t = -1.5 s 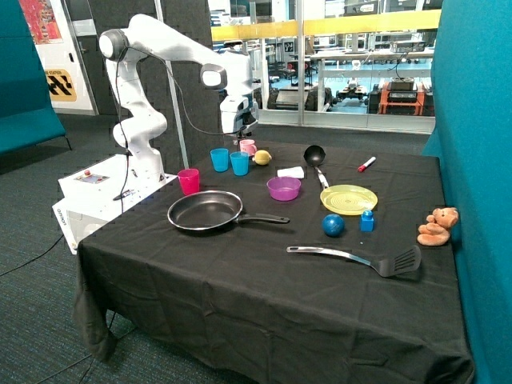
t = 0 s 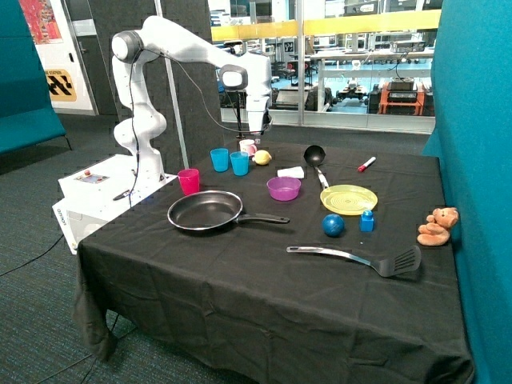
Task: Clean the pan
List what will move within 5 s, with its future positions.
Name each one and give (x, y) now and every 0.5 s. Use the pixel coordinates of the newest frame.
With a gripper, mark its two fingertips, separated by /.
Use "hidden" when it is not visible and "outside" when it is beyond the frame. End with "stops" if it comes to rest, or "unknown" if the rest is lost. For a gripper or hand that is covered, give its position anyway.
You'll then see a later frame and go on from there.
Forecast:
gripper: (259, 143)/(262, 136) (268, 143)/(270, 136) (278, 144)/(278, 138) (284, 147)/(284, 145) (287, 152)/(287, 149) (289, 159)/(289, 155) (292, 164)/(292, 158) (294, 170)/(293, 163) (292, 174)/(291, 166) (294, 176)/(294, 168) (296, 178)/(296, 171)

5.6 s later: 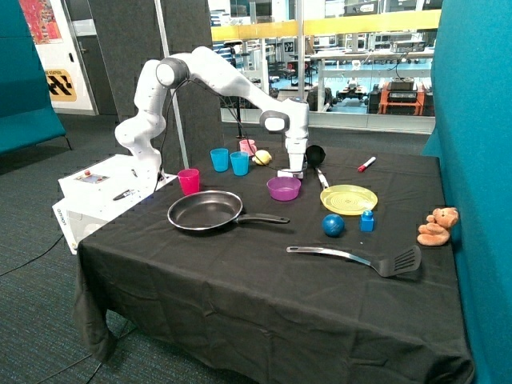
white rolled cloth: (291, 173) (290, 173) (288, 167) (285, 161) (280, 154) (271, 149) (258, 150) (243, 156) (230, 163) (223, 171) (216, 179)
gripper: (297, 176)/(297, 175) (295, 177)/(295, 177) (293, 174)/(293, 174) (292, 164)/(292, 164) (287, 156)/(287, 156) (277, 150)/(277, 150) (265, 152)/(265, 151) (249, 158)/(249, 158) (236, 165)/(236, 165) (225, 174)/(225, 174) (216, 181)/(217, 181)

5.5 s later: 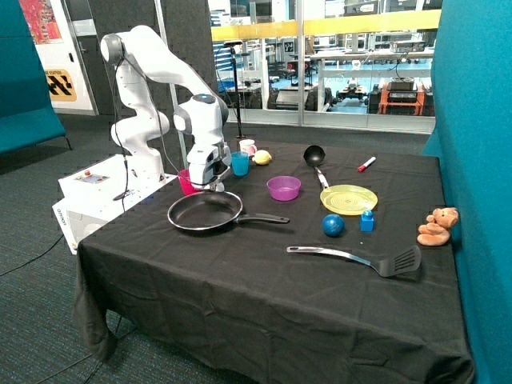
white rolled cloth: (209, 186) (213, 192) (217, 197) (219, 202) (218, 206) (207, 212) (196, 211) (189, 210) (203, 206) (215, 204) (215, 210)
gripper: (214, 188)/(215, 188) (220, 195)/(220, 195) (222, 201)/(222, 201) (227, 203)/(227, 203) (224, 207)/(224, 207) (214, 213)/(214, 213) (198, 214)/(198, 214) (192, 211)/(193, 211) (206, 205)/(206, 205) (222, 206)/(222, 206) (221, 211)/(221, 211)

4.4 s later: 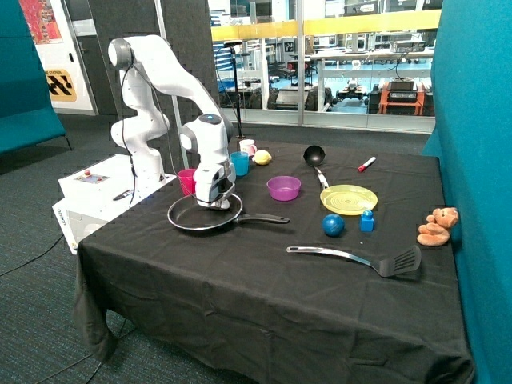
white rolled cloth: (214, 203) (215, 209) (207, 214) (196, 215) (187, 212) (194, 207) (208, 203) (220, 203) (221, 206) (221, 206) (224, 198)
black frying pan: (211, 212) (211, 212) (211, 212) (211, 212) (211, 212) (211, 212) (216, 211) (222, 212) (222, 214) stops
gripper: (219, 205)/(219, 205) (222, 210)/(222, 210) (214, 216)/(214, 216) (201, 217)/(201, 217) (190, 214)/(190, 214) (202, 208)/(202, 208) (214, 205)/(215, 205) (226, 206)/(226, 206) (226, 208)/(226, 208) (227, 208)/(227, 208) (233, 200)/(233, 200)

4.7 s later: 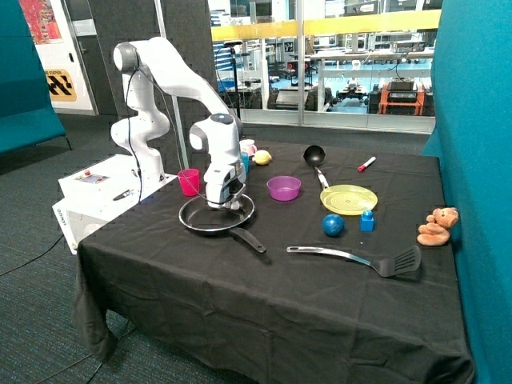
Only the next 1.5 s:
white rolled cloth: (224, 204) (224, 194) (223, 183) (223, 173)
gripper: (229, 206)/(230, 206) (233, 196)/(233, 196) (231, 182)/(231, 182) (228, 175)/(228, 175)

